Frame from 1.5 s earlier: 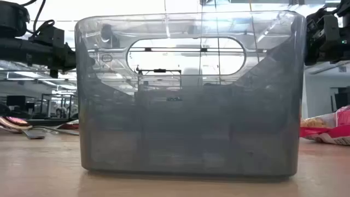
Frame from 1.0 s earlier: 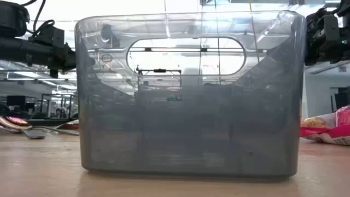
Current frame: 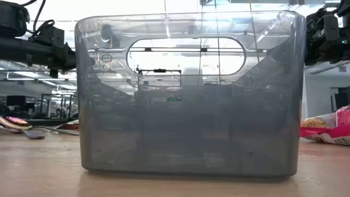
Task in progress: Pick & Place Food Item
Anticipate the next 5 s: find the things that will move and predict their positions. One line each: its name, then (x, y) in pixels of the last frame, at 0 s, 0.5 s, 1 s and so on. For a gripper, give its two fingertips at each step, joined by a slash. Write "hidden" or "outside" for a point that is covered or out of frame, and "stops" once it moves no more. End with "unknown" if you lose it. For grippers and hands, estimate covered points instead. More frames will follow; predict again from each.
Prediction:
robot's left gripper: (92, 62)/(93, 61) (92, 62)/(93, 61) (92, 62)/(93, 61) (93, 57)/(93, 56) (81, 18)/(80, 15) (79, 9)/outside (88, 14)/outside (106, 53)/(115, 43) (98, 67)/(110, 62) (95, 93)/(107, 90) (96, 110)/(107, 105)
robot's right gripper: (267, 64)/(267, 64) (267, 64)/(267, 64) (266, 40)/(266, 40) (240, 17)/(240, 17) outside outside outside outside outside outside/(201, 10) (199, 6)/(200, 19)

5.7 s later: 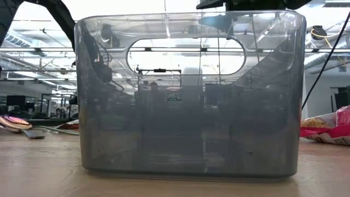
robot's left gripper: (92, 119)/(102, 115) (90, 119)/(100, 116) (94, 118)/(99, 116) (97, 117)/(98, 117) (93, 118)/(102, 113) (99, 126)/(108, 119) (100, 124)/(108, 118) (101, 120)/(109, 115) (93, 124)/(101, 120) (96, 124)/(103, 120) (97, 124)/(103, 121)

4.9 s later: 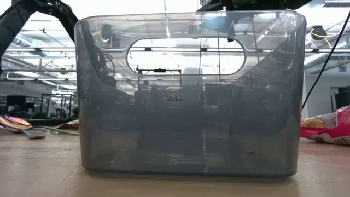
small teal and white snack packet: hidden hidden hidden (111, 101) (122, 64) (136, 28) (156, 28) (157, 20) (155, 17) (157, 17) (159, 19)
robot's left gripper: (97, 124)/(103, 120) (100, 123)/(100, 123) (94, 117)/(95, 117) (109, 79)/(109, 79) (122, 41)/(122, 41) (132, 7)/(132, 7) (148, 6)/(148, 6) outside outside outside outside
robot's right gripper: (199, 11)/(201, 23) (199, 11)/(201, 23) (199, 11)/(201, 23) (199, 13)/(202, 25) (200, 14)/(202, 25) (201, 4)/(201, 16) outside/(188, 10) outside/(177, 5) outside outside outside

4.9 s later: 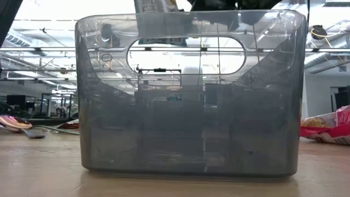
small teal and white snack packet: (159, 19) (161, 19) (163, 19) (166, 20) (168, 22) (170, 24) (167, 25) (168, 24) (168, 25) (167, 25) (156, 36)
robot's left gripper: outside outside outside outside outside (161, 13)/outside (162, 14)/outside (161, 13)/(163, 3) (162, 9)/(162, 7) (163, 8)/(163, 8) (155, 20)/(155, 20)
robot's right gripper: outside/(168, 1) outside outside outside (173, 1)/(173, 1) (174, 2)/(174, 2) (174, 1)/(174, 1) outside outside outside outside/(182, 6)

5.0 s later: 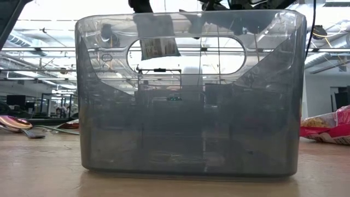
small teal and white snack packet: (156, 36) (162, 51) (165, 56) (163, 67) (164, 67) (175, 76) (177, 87) (173, 90) (169, 68) (169, 54) (171, 52)
robot's left gripper: (155, 20)/(155, 20) (160, 36)/(160, 36) (164, 44)/(164, 44) (163, 57)/(163, 57) (162, 50)/(162, 50) (174, 60)/(174, 60) (176, 74)/(176, 74) (173, 78)/(173, 78) (166, 60)/(166, 60) (164, 37)/(164, 37) (166, 34)/(166, 34)
robot's right gripper: outside/(182, 6) outside/(182, 8) outside/(186, 10) outside/(185, 13) (187, 1)/(184, 14) (182, 17)/(184, 29) (198, 21)/(202, 30) (199, 32)/(204, 41) (199, 37)/(203, 46) (193, 19)/(194, 30) (182, 17)/(181, 29)

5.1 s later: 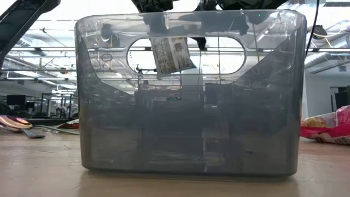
small teal and white snack packet: (171, 51) (175, 51) (177, 50) (174, 50) (173, 52) (172, 53) (172, 53) (170, 58) (168, 64) (168, 72) (168, 74)
robot's left gripper: (166, 34)/(166, 34) (169, 30)/(169, 30) (170, 27)/(170, 27) (168, 28)/(168, 28) (168, 28)/(168, 28) (168, 28)/(168, 28) (167, 31)/(167, 31) (165, 34)/(166, 30) outside (148, 14)/(148, 5) (138, 12)/(139, 5)
robot's right gripper: (181, 16)/(179, 27) (179, 12)/(179, 23) (176, 8)/(174, 20) (176, 9)/(174, 21) (174, 20)/(173, 30) (174, 25)/(174, 28) (175, 28)/(175, 28) (176, 31)/(176, 31) (172, 40)/(172, 40) (171, 53)/(171, 53) (171, 53)/(171, 53)

